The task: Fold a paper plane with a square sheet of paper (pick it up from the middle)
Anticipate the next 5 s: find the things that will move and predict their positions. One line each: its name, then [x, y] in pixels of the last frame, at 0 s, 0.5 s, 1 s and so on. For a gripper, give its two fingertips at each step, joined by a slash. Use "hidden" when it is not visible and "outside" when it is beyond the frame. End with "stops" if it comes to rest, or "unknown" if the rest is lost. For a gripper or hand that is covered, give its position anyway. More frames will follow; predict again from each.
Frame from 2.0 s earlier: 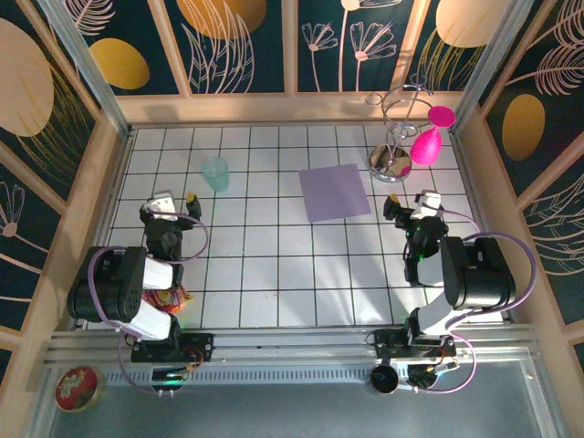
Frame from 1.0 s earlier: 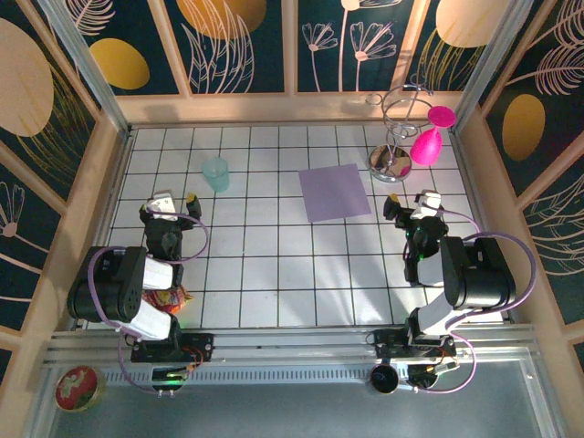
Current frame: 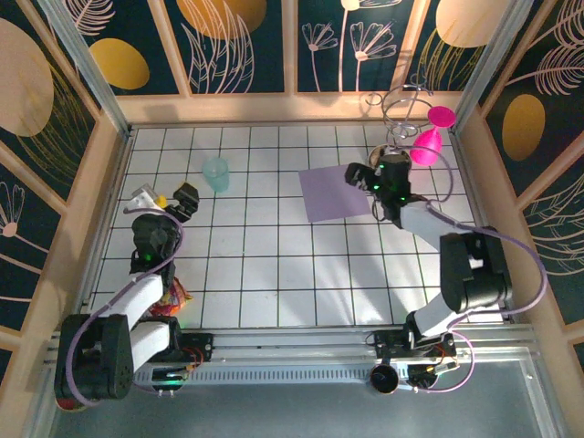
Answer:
purple square sheet of paper: [334, 193] [334, 193] [334, 193] [329, 209] [308, 232] [300, 239] [300, 239] [299, 238] [294, 232] [289, 226] [284, 220]
robot's left gripper: [163, 196]/[185, 182] [202, 203]/[217, 189] [220, 207]/[236, 193] [229, 210]/[244, 197] [246, 219]/[260, 209] [277, 237]/[290, 230] [276, 241]/[291, 233] [275, 241]/[291, 231] [274, 241]/[292, 229] [276, 240]/[288, 232] [278, 228]/[283, 225]
robot's right gripper: [352, 169]/[377, 177] [330, 170]/[348, 179] [332, 174]/[344, 180] [330, 191]/[341, 197] [303, 215]/[315, 222] [319, 221]/[326, 223] [319, 229]/[325, 231] [315, 230]/[321, 232] [298, 233]/[303, 235] [291, 236]/[295, 238] [320, 199]/[326, 203]

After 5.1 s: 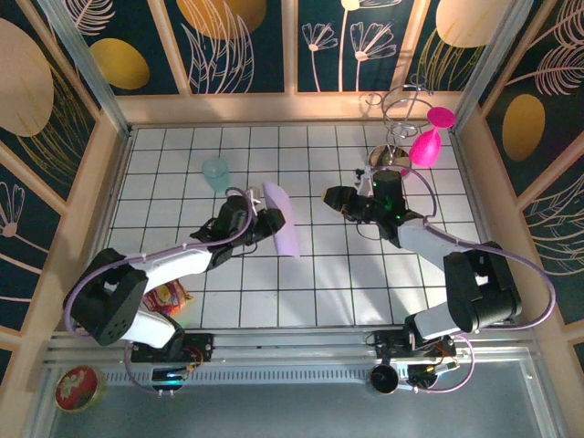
purple square sheet of paper: [283, 219] [296, 200] [303, 201] [308, 199] [309, 210] [301, 226] [295, 231] stops
robot's left gripper: [278, 219]/[283, 217] [296, 197]/[298, 194] [292, 201]/[295, 198] [285, 204]/[294, 196] [255, 207]/[274, 194] [257, 224]/[273, 213] [270, 232]/[285, 225] [279, 234]/[290, 230] stops
robot's right gripper: [321, 196]/[328, 202] [307, 195]/[314, 201] [312, 194]/[314, 197] [318, 196]/[318, 196] [322, 185]/[322, 185] [296, 217]/[296, 217] [300, 225]/[300, 225] [301, 225]/[301, 225] [311, 216]/[315, 219] [319, 210]/[323, 212] [319, 211]/[323, 213]

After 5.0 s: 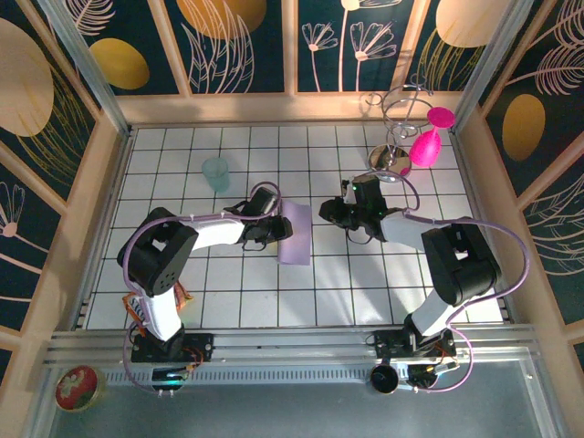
robot's left gripper: [279, 236]/[288, 233] [279, 236]/[287, 234] [279, 236]/[288, 234] [279, 236]/[288, 234] [279, 237]/[288, 236] [279, 237]/[288, 235] [279, 237]/[289, 235] [279, 235]/[289, 234] [280, 209]/[289, 207] [298, 228]/[298, 228] [298, 229]/[298, 229]
robot's right gripper: [319, 211]/[323, 213] [323, 208]/[326, 210] [314, 217]/[317, 218] [302, 225]/[304, 226] [309, 218]/[310, 218] [300, 228]/[301, 228] [299, 231]/[300, 231] [301, 234]/[302, 234] stops

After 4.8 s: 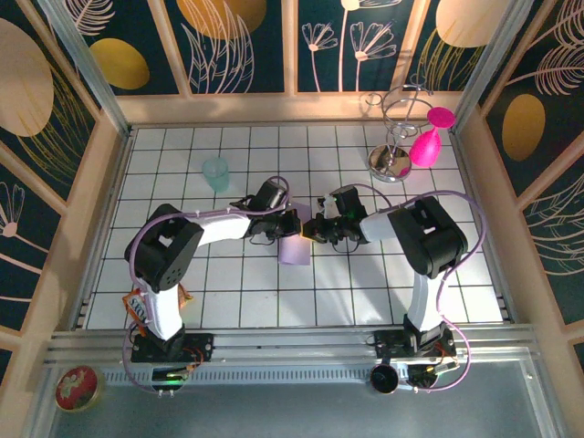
robot's left gripper: [298, 229]/[298, 229] [295, 232]/[295, 232] [276, 232]/[276, 232] [289, 227]/[289, 227] [284, 228]/[284, 228] [277, 216]/[277, 216] [293, 223]/[293, 223] [268, 214]/[268, 214] [289, 211]/[289, 211] [283, 209]/[283, 209] [271, 197]/[271, 197]

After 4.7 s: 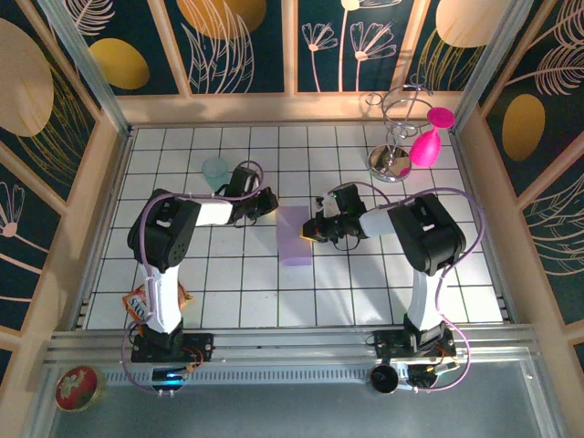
purple square sheet of paper: [295, 235] [295, 235] [295, 235] [295, 235] [295, 235] [293, 238] [289, 244] [283, 247] stops
robot's left gripper: [275, 203]/[275, 203] [269, 200]/[269, 200] [288, 234]/[288, 234] [288, 242]/[288, 242] [269, 246]/[269, 246] [292, 246]/[292, 246] [284, 257]/[284, 257] [276, 257]/[276, 257] [273, 244]/[276, 243] [275, 249]/[277, 249] [276, 251]/[278, 251]
robot's right gripper: [302, 239]/[302, 239] [302, 239]/[302, 239] [302, 239]/[302, 239] [302, 239]/[302, 239] [302, 239]/[302, 239] [302, 239]/[302, 239] [302, 239]/[302, 239] [302, 238]/[302, 238] [304, 230]/[305, 230] [289, 241]/[289, 241] [288, 244]/[288, 244]

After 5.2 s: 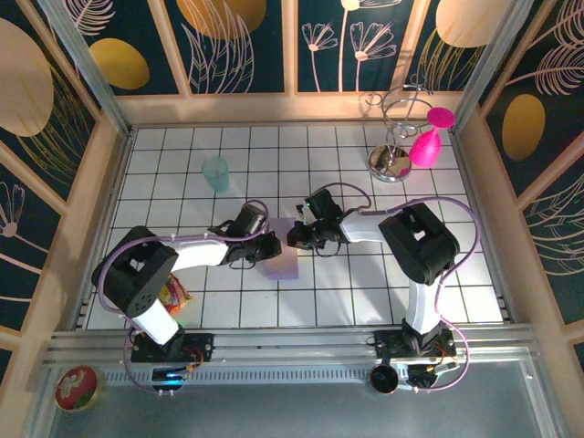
purple square sheet of paper: [281, 248] [292, 235] [291, 234] [291, 234] [290, 234] [290, 234] [291, 234] [303, 224] stops
robot's left gripper: [277, 249]/[279, 249] [286, 239]/[289, 238] [285, 249]/[286, 249] [274, 258]/[275, 258] [286, 238]/[287, 237] [281, 259]/[282, 259] [273, 258]/[275, 258] [289, 209]/[292, 207] [290, 209]/[291, 208] stops
robot's right gripper: [288, 244]/[288, 244] [298, 231]/[298, 231] [298, 231]/[298, 232] [299, 232]/[299, 232] [299, 232]/[299, 232] [299, 232]/[299, 232] [298, 230]/[299, 230] [309, 209]/[310, 209] [295, 217]/[295, 217] [288, 225]/[288, 225] [285, 227]/[285, 227]

